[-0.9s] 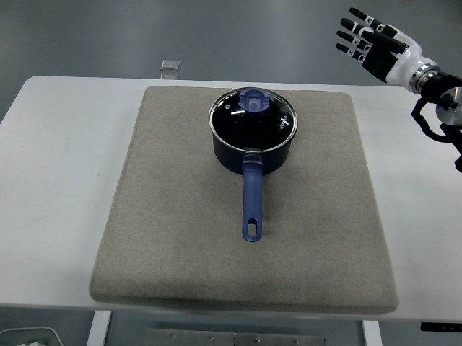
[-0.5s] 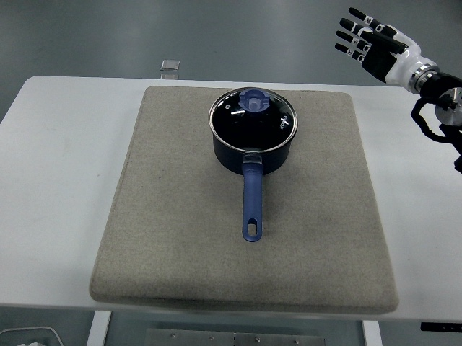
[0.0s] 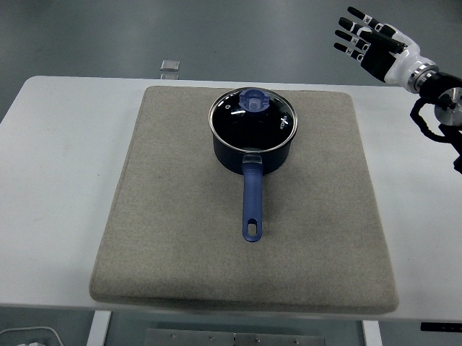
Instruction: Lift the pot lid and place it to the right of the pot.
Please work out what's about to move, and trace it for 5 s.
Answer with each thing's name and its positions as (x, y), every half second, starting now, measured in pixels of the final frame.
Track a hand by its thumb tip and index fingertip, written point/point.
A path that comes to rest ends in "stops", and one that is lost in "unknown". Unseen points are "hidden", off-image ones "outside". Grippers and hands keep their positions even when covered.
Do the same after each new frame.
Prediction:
glass lid with blue knob: (253, 120) (253, 120) (253, 120) (253, 120) (253, 120) (253, 120) (253, 120) (253, 120) (253, 122) (251, 107) (313, 87)
black and white robot hand: (361, 33)/(349, 9) (357, 39)/(345, 14) (317, 38)/(315, 9) (276, 54)/(276, 14) (269, 98)/(251, 55) (266, 115)/(234, 79) (270, 119)/(240, 88) (264, 119)/(238, 94) (263, 118)/(240, 96) (263, 102)/(241, 79) (321, 82)/(304, 61)

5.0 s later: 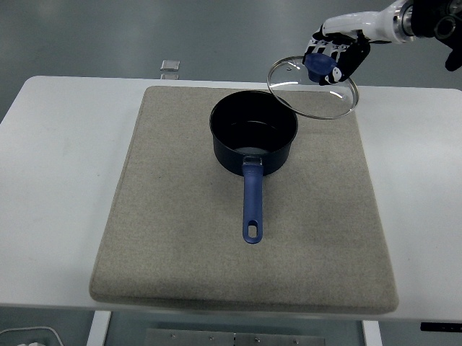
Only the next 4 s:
glass lid with blue knob: (313, 87) (335, 116) (342, 135) (331, 144) stops
black and white robot hand: (321, 82)/(304, 61) (343, 112)/(328, 92) (349, 132)/(335, 112) (336, 143)/(322, 122) (340, 131)/(321, 96) (308, 86)/(300, 48) (344, 59)/(327, 27) (368, 43)/(348, 17) (373, 44)/(355, 21)

